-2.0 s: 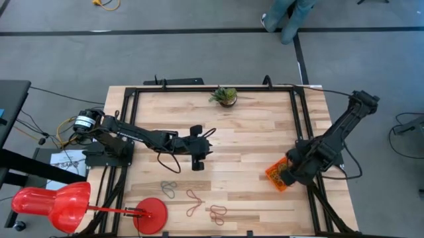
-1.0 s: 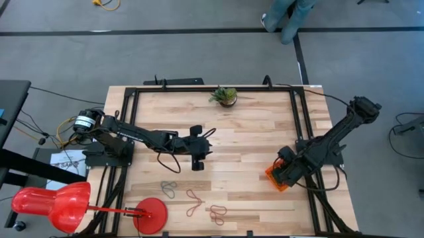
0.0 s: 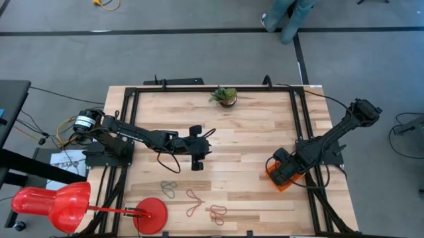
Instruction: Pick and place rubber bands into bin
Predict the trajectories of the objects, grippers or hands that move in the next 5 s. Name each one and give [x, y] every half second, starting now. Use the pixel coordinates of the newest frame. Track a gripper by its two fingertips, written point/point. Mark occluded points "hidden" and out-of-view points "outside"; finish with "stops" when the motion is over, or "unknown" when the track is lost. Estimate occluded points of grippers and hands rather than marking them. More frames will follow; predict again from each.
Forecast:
gray rubber band: [168, 189] [168, 189] [168, 189] [168, 189] hidden hidden hidden hidden [214, 172] [215, 170] [217, 167]
robot's left gripper: [211, 146]/[211, 151] [211, 146]/[211, 151] [209, 146]/[209, 151] [196, 148]/[197, 153] [186, 170]/[186, 175] [171, 182]/[172, 187] [169, 181]/[170, 186] [173, 182]/[173, 182] [210, 162]/[210, 162] [219, 156]/[219, 156] [220, 156]/[220, 156]
robot's right gripper: [281, 173]/[284, 171] [281, 176]/[285, 173] [265, 170]/[268, 167] [250, 162]/[252, 157] [243, 160]/[244, 155] [237, 145]/[239, 139] [234, 135]/[236, 130] [233, 138]/[235, 133] [228, 146]/[230, 141] [223, 154]/[224, 149] [226, 167]/[226, 161]

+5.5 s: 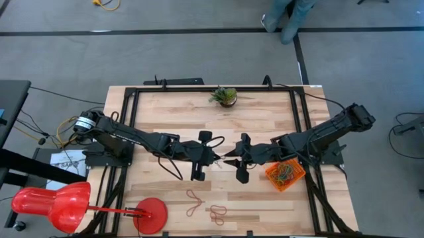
gray rubber band: [219, 163] [217, 167] [217, 165] [217, 163] [218, 162] [219, 161] [223, 161] [243, 170] [275, 173] hidden hidden
robot's left gripper: [220, 158]/[220, 158] [218, 159]/[218, 159] [222, 157]/[222, 157] [220, 157]/[220, 157] [223, 157]/[223, 157] [222, 157]/[222, 157] [222, 154]/[221, 160] [216, 154]/[215, 160] [215, 152]/[214, 158] [215, 151]/[214, 157] [208, 151]/[208, 157]
robot's right gripper: [224, 161]/[224, 156] [224, 160]/[225, 155] [224, 161]/[225, 156] [225, 161]/[225, 156] [225, 160]/[225, 157] [225, 158]/[225, 158] [228, 158]/[228, 158] [248, 167]/[248, 167] [294, 183]/[294, 183] [296, 175]/[296, 175] [286, 174]/[289, 172]

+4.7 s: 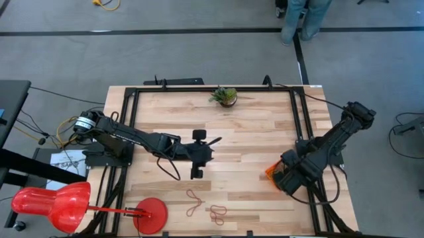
red rubber band: [193, 202] [193, 202] [193, 202] [193, 202] [193, 202] [195, 200] [200, 191] [216, 168] [224, 154] [224, 153] [224, 151]
robot's left gripper: [213, 151]/[213, 157] [202, 151]/[202, 157] [172, 139]/[174, 145] [177, 165]/[178, 171] [193, 186]/[191, 191] [193, 192]/[191, 197] [198, 190]/[198, 190] [220, 156]/[220, 156] [225, 154]/[225, 154] [224, 149]/[224, 149] [225, 149]/[225, 149]
robot's right gripper: [292, 174]/[293, 173] [281, 172]/[285, 170] [257, 173]/[259, 169] [245, 170]/[247, 166] [243, 161]/[244, 157] [241, 154]/[242, 149] [239, 152]/[240, 148] [235, 155]/[236, 151] [229, 162]/[229, 157] [228, 154]/[228, 150] [229, 156]/[230, 152]

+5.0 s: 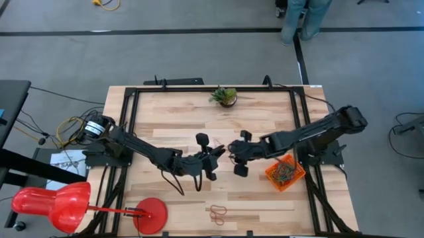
red rubber band: [224, 151] [225, 152] [226, 154] [228, 156] [228, 159] [240, 159] hidden [274, 172] [269, 175] hidden hidden
robot's left gripper: [225, 149]/[225, 149] [223, 150]/[223, 150] [224, 152]/[224, 152] [225, 152]/[225, 152] [226, 152]/[226, 155] [221, 144]/[222, 150] [218, 140]/[219, 146] [216, 139]/[217, 145] [217, 139]/[218, 146] [219, 148]/[219, 154] [219, 148]/[219, 154]
robot's right gripper: [229, 156]/[230, 152] [228, 152]/[229, 148] [226, 155]/[226, 152] [226, 154]/[226, 154] [227, 154]/[227, 154] [261, 159]/[261, 159] [293, 170]/[293, 170] [288, 178]/[291, 177] [283, 180]/[285, 178] [274, 171]/[276, 169] [272, 171]/[275, 169]

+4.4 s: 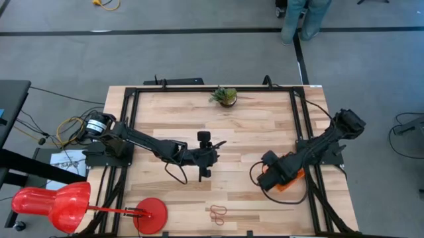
robot's left gripper: [219, 148]/[219, 154] [219, 148]/[219, 154] [219, 148]/[219, 154] [219, 148]/[219, 154] [219, 148]/[219, 154] [218, 148]/[218, 154] [215, 158]/[215, 164] [211, 192]/[208, 198] [218, 200]/[216, 207] [216, 204]/[214, 211] [213, 208]/[213, 208]
robot's right gripper: [273, 171]/[276, 169] [272, 171]/[275, 169] [272, 172]/[274, 170] [274, 171]/[274, 171] [285, 172]/[285, 172] [286, 174]/[287, 173] [279, 173]/[282, 171] [259, 168]/[262, 165] [248, 164]/[250, 161] [242, 169]/[244, 166] [241, 174]/[243, 171]

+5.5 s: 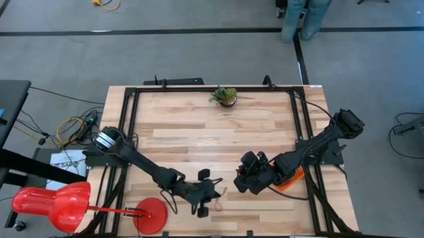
red rubber band: [220, 199] [219, 186] [220, 184] [220, 182] [222, 183] [223, 185] hidden hidden hidden hidden [283, 174]
robot's left gripper: [220, 196]/[220, 196] [217, 181]/[217, 181] [222, 177]/[222, 177] [222, 175]/[222, 175] [220, 175]/[220, 177] [219, 172]/[219, 178] [218, 172]/[219, 178] [218, 172]/[218, 178] [213, 169]/[214, 175] [180, 172]/[176, 178] [178, 153]/[174, 158]
robot's right gripper: [237, 170]/[239, 168] [228, 174]/[229, 171] [222, 180]/[223, 176] [221, 183]/[222, 180] [223, 181]/[223, 181] [247, 183]/[247, 183] [289, 169]/[289, 169] [284, 176]/[288, 173] [271, 170]/[273, 167] [282, 179]/[279, 175] [289, 168]/[285, 164]

